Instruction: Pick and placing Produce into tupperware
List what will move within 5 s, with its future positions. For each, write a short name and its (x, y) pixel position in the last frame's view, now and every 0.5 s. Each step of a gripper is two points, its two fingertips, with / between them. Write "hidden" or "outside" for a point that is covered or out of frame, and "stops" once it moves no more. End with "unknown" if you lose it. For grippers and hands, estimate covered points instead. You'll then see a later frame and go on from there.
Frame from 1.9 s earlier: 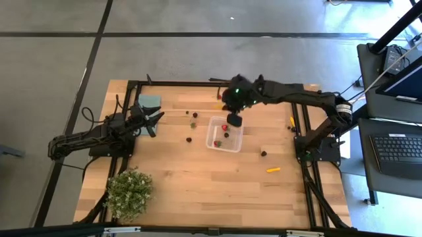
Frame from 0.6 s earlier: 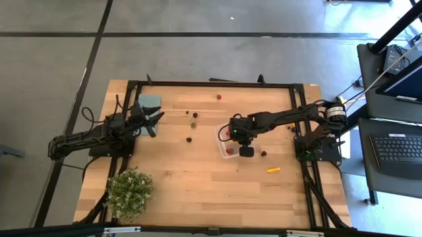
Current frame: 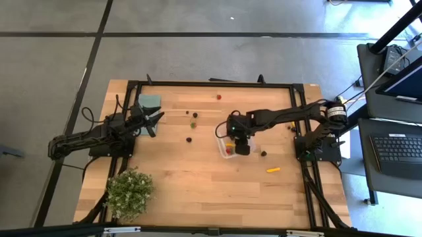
robot's right gripper: (235, 143)/(236, 137) (244, 129)/(246, 122) (269, 149)/(269, 142) (264, 157)/(264, 150) (263, 158)/(263, 151) (263, 158)/(264, 152) (263, 158)/(263, 154) (240, 152)/(239, 148) (225, 128)/(226, 123) (225, 141)/(226, 137) (226, 143)/(227, 138)

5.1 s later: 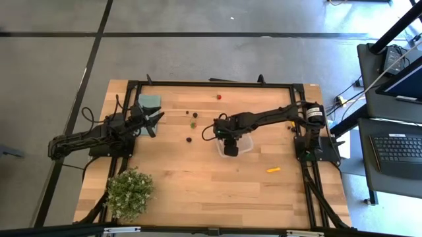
yellow baby corn: (273, 170) (273, 170) (273, 170) hidden (273, 170) hidden hidden hidden (235, 114) hidden hidden
robot's right gripper: (227, 143)/(227, 137) (228, 138)/(229, 129) (245, 137)/(246, 127) (265, 162)/(265, 152) (275, 172)/(275, 164) (275, 174)/(274, 167) (274, 169)/(274, 166) (264, 167)/(264, 167) (233, 134)/(233, 133) (232, 120)/(232, 119) (232, 136)/(232, 135)

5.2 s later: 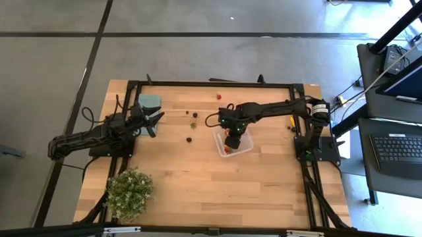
robot's right gripper: (233, 137)/(233, 135) (233, 140)/(236, 133) (236, 138)/(241, 128) (262, 129)/(268, 117) (279, 134)/(287, 124) (281, 135)/(287, 125) (283, 132)/(289, 123) (289, 133)/(294, 123) (289, 133)/(294, 122) (290, 134)/(295, 124) (290, 135)/(294, 126)

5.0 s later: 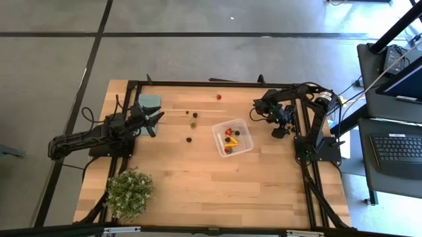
dark blackberry: (293, 130) (293, 130) (293, 130) (293, 130) (290, 128) hidden hidden hidden hidden hidden (242, 133)
robot's right gripper: (290, 135)/(294, 126) (292, 134)/(296, 126) (291, 135)/(295, 128) (294, 136)/(296, 131) (292, 132)/(294, 129) (273, 124)/(275, 121) (233, 119)/(235, 116) (234, 135)/(236, 132) (234, 138)/(237, 133) (235, 134)/(239, 126) (258, 122)/(264, 116)

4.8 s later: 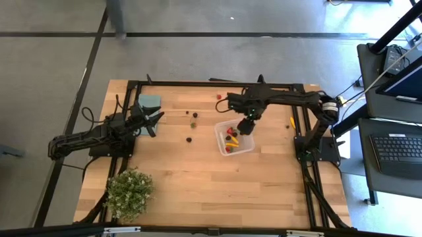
yellow baby corn: (293, 122) (293, 122) (293, 122) (293, 122) (293, 122) (293, 122) (293, 122) hidden hidden hidden (240, 111)
robot's right gripper: (250, 125)/(255, 118) (274, 119)/(281, 116) (282, 123)/(290, 122) (288, 120)/(296, 119) (287, 121)/(295, 120) (286, 121)/(294, 120) (287, 125)/(294, 124) (288, 125)/(288, 125) (280, 126)/(281, 126) (264, 113)/(264, 113) (240, 108)/(240, 107)

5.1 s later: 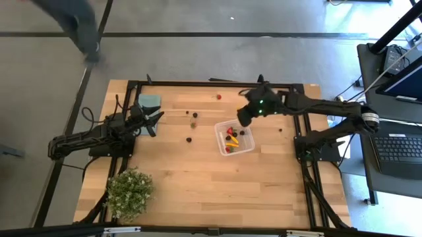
yellow baby corn: (240, 111) hidden hidden hidden (235, 136) stops
robot's right gripper: (238, 111)/(239, 111) (232, 130)/(232, 130) (231, 137)/(233, 135) (228, 133)/(235, 127) (252, 112)/(262, 107) (255, 126)/(264, 122) (264, 136)/(271, 133) (272, 139)/(278, 138) (269, 142)/(274, 143) (267, 136)/(272, 136) (274, 126)/(280, 126)

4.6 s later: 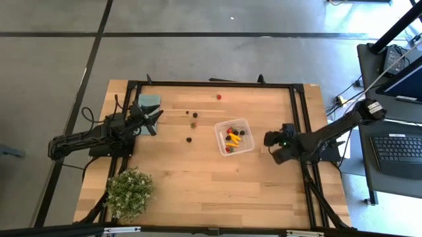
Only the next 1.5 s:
robot's right gripper: (269, 132)/(274, 132) (273, 127)/(279, 127) (277, 131)/(283, 132) (279, 129)/(285, 131)

